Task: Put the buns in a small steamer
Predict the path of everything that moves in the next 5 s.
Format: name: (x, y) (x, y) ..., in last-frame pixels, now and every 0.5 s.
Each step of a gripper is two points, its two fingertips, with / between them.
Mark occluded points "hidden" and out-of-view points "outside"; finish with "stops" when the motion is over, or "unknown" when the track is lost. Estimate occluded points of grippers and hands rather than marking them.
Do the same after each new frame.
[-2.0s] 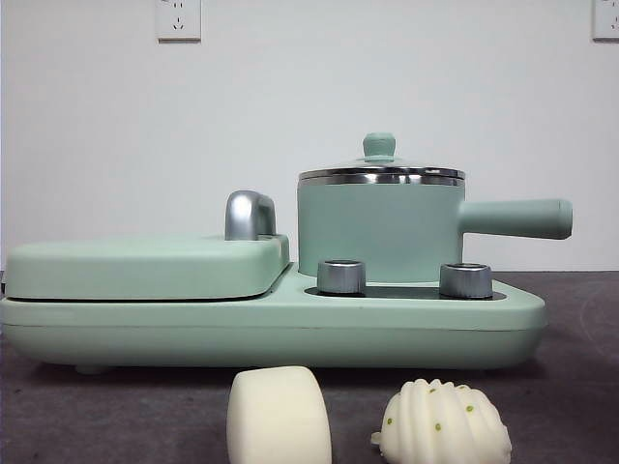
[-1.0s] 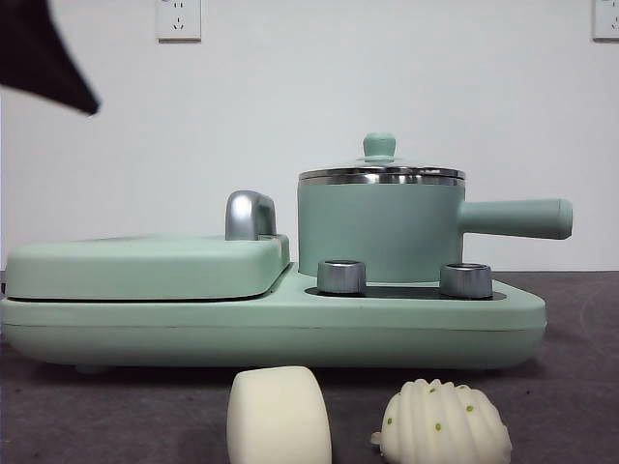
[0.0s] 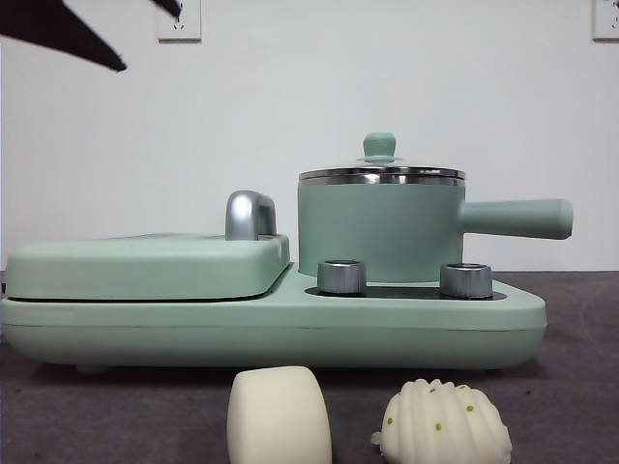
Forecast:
glass lid with green knob: (381, 164) (381, 164) (381, 164) (381, 164) (381, 164) (381, 164) (382, 164) (369, 105) (292, 51) (207, 41) (162, 43)
left gripper: (124, 69)/(179, 15) (132, 81)/(205, 10) (227, 107)/(295, 45) (299, 136)/(367, 89) (346, 153)/(401, 124) (363, 157)/(401, 143) (367, 157)/(398, 150) (354, 83)/(387, 80) (277, 27)/(310, 25) (192, 20)/(225, 20) (148, 21)/(180, 23)
right gripper: outside outside outside outside outside outside outside outside (417, 30)/(491, 98) (271, 139)/(388, 211) (221, 296)/(352, 330)

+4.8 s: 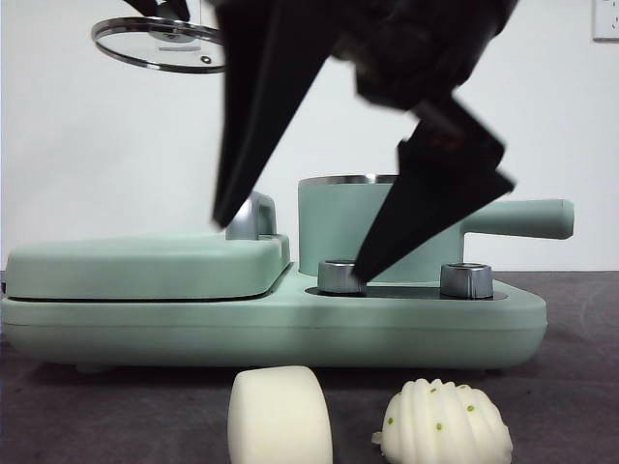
glass lid with green knob: (168, 43) (154, 45) (150, 49) stops
smooth white bun: (279, 419) (281, 419) (277, 323) (316, 148) hidden hidden hidden hidden hidden hidden hidden
left gripper: (154, 20)/(186, 21) (141, 21)/(172, 24) (137, 25)/(169, 28) stops
right gripper: (221, 225)/(359, 279) (222, 384)/(343, 393) (233, 330)/(321, 318) (292, 147)/(343, 139) (331, 147)/(362, 143) (338, 207)/(364, 204) (329, 210)/(372, 212) (318, 190)/(383, 200) (320, 150)/(392, 168) (342, 79)/(419, 105) (426, 50)/(512, 97)

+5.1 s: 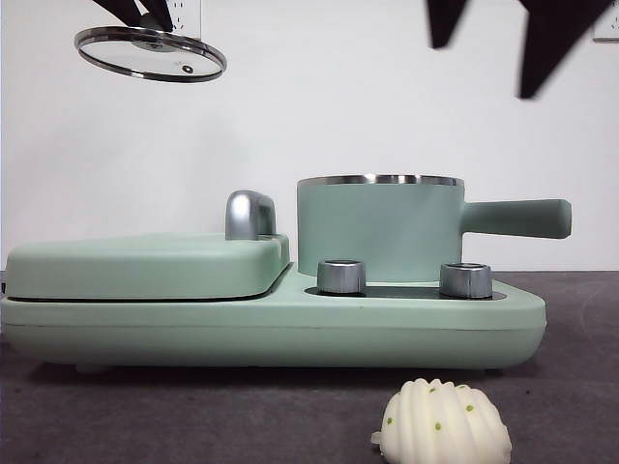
glass lid with green knob: (151, 52) (151, 52) (151, 52) (151, 52) (151, 52) (152, 52) (153, 52) (153, 52) (154, 52) (169, 50) (225, 38)
pleated bun with green specks: (443, 425) (443, 425) (443, 425) (454, 416) (382, 151) (387, 112) hidden hidden hidden hidden hidden
left gripper: (138, 27)/(170, 31) (138, 27)/(170, 31) (138, 27)/(170, 31) (138, 27)/(170, 31) (138, 27)/(170, 31) (140, 27)/(173, 31) (141, 27)/(174, 31) (141, 27)/(174, 31) (142, 27)/(175, 31) (157, 24)/(189, 27) (210, 9)/(243, 10)
right gripper: (438, 47)/(525, 98) (420, 266)/(529, 273) (402, 432)/(522, 407) (421, 430)/(505, 404) (358, 151)/(417, 144) (368, 111)/(413, 106) (387, 177)/(420, 174) (382, 214)/(426, 213) (369, 205)/(434, 210) (376, 68)/(440, 85) outside

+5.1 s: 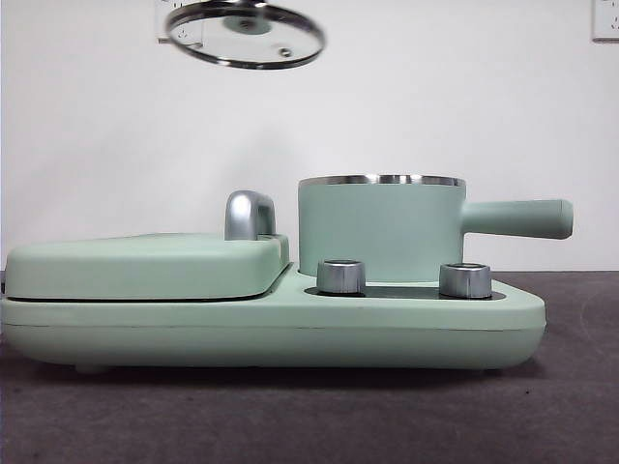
glass lid with green knob: (246, 33) (307, 14) (347, 46) (379, 116) (384, 154) (381, 158) (383, 161) stops
left gripper: (230, 3)/(264, 3) outside outside (362, 91)/(397, 90) (368, 134)/(401, 132) (365, 143)/(398, 139) (367, 151)/(398, 147) (364, 157)/(414, 146) (325, 121)/(393, 87) outside outside

